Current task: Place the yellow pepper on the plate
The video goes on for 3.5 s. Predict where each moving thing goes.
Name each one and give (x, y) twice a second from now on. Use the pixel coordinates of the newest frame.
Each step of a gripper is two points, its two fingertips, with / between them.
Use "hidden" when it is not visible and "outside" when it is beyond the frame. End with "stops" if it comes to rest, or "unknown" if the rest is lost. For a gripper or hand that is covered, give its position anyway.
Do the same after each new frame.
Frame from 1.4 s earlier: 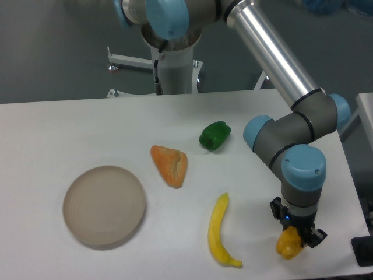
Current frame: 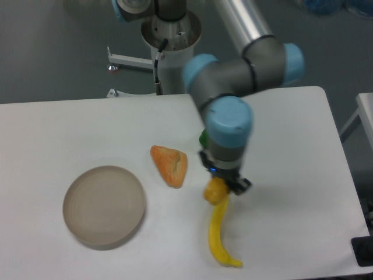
yellow pepper: (216, 190) (161, 193) (121, 197) (108, 200) (107, 199) stops
gripper: (228, 187)/(215, 175) (160, 185)/(145, 177) (128, 196)/(113, 190) (116, 194)/(101, 189) (114, 195)/(99, 190) (118, 197)/(92, 186) (145, 196)/(116, 183) (213, 198)/(186, 179)

